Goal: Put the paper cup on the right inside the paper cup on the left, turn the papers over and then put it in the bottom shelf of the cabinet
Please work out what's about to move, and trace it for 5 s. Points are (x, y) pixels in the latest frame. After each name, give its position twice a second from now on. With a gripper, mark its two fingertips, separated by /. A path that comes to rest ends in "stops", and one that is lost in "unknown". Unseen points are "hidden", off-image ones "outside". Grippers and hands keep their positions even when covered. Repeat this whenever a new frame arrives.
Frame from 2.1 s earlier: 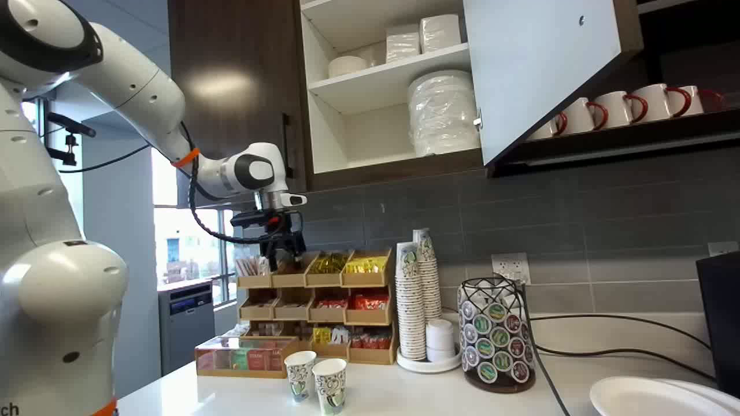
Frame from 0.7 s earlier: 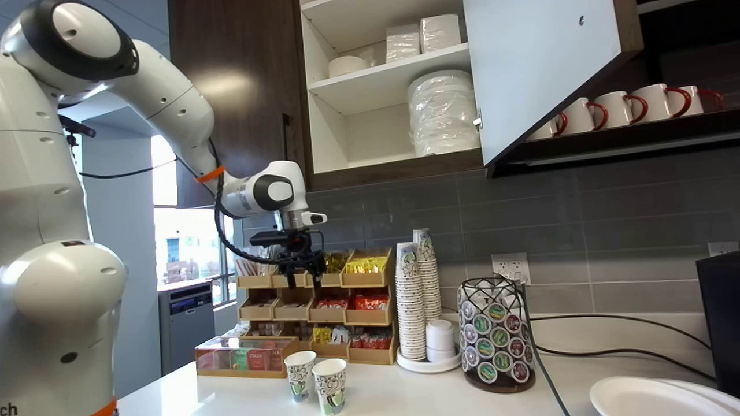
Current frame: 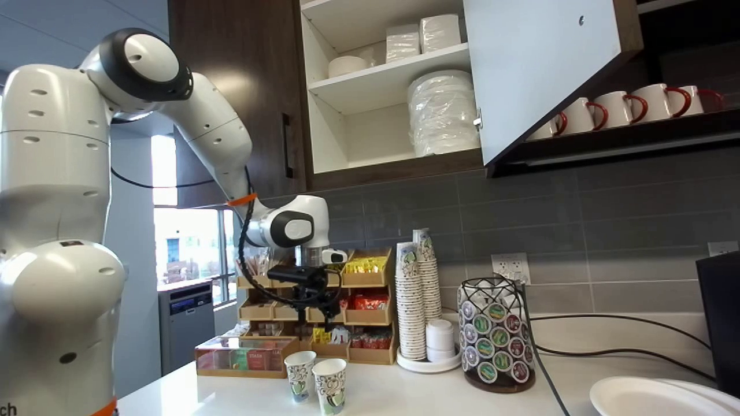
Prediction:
patterned paper cup: (331, 386) (331, 386) (331, 386) (331, 386) (330, 388) (330, 380) (332, 337) (311, 330) (301, 331) (297, 336) (298, 355)
gripper: (328, 331)/(303, 325) (332, 339)/(307, 333) (347, 365)/(321, 358) (351, 378)/(331, 371) (343, 384)/(337, 382) (341, 373)/(340, 373) (342, 329)/(341, 329) (325, 316)/(324, 316) (307, 326)/(306, 326) (307, 332)/(306, 332) (311, 339)/(310, 339)

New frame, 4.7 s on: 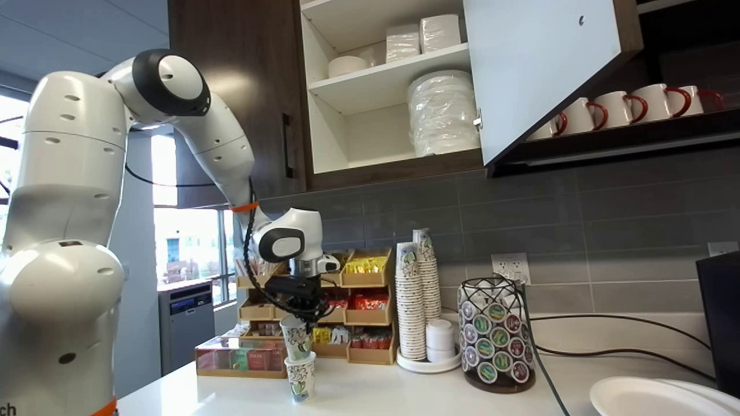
patterned paper cup: (296, 339) (299, 363) (300, 370) (303, 377) (308, 385) (313, 393) (314, 396) (312, 397) (308, 400) (302, 405) (302, 405)
patterned paper cup: (301, 376) (301, 376) (301, 376) (302, 380) (306, 386) (309, 393) (309, 396) (308, 397) (303, 400) (297, 404) (298, 404)
gripper: (309, 332)/(308, 332) (312, 344)/(308, 343) (315, 361)/(296, 355) (340, 372)/(312, 368) (361, 376)/(334, 373) (363, 377)/(337, 373) (365, 365)/(339, 362) (341, 354)/(311, 355) (340, 353)/(309, 355) (316, 372)/(282, 376) (307, 379)/(275, 389)

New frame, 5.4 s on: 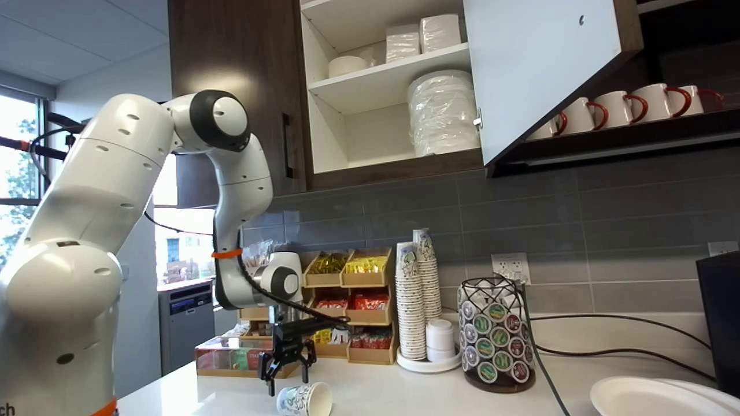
patterned paper cup: (308, 401) (306, 402) (305, 403) (306, 397) (312, 377) (321, 352) (330, 330) (341, 279) (344, 239) (343, 217) (341, 188)
patterned paper cup: (303, 401) (302, 402) (302, 402) (303, 396) (309, 375) (319, 350) (327, 328) (339, 276) (342, 236) (340, 213) (338, 185)
gripper: (304, 382)/(274, 394) (306, 381)/(278, 394) (303, 393)/(276, 407) (300, 398)/(280, 407) (311, 370)/(290, 377) (324, 347)/(302, 353) (333, 324)/(313, 332) (346, 266)/(328, 275) (351, 225)/(332, 235) (348, 200)/(331, 212) (344, 175)/(327, 186)

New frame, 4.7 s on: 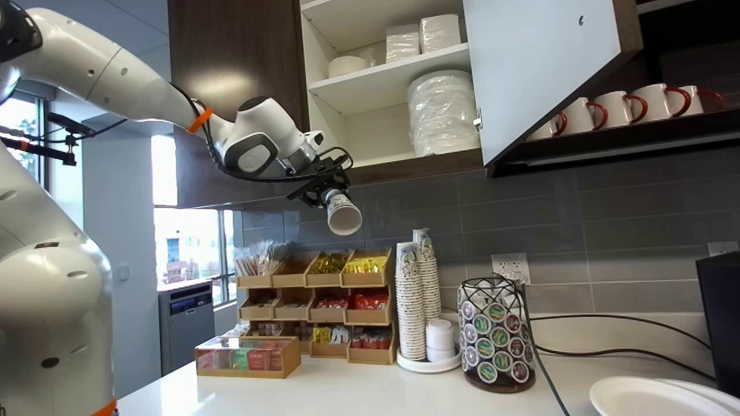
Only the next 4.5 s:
patterned paper cup: (342, 214) (340, 176) (336, 144) (342, 147) (347, 149) (352, 151) stops
patterned paper cup: (340, 210) (337, 172) (335, 141) (341, 144) (346, 146) (352, 149) stops
gripper: (348, 199)/(330, 211) (345, 160)/(328, 172) (340, 127)/(325, 138) (337, 126)/(322, 135) (351, 133)/(336, 139) (359, 140)/(341, 146) (364, 131)/(342, 140) (362, 121)/(341, 134) (355, 117)/(335, 134) (350, 113)/(331, 132)

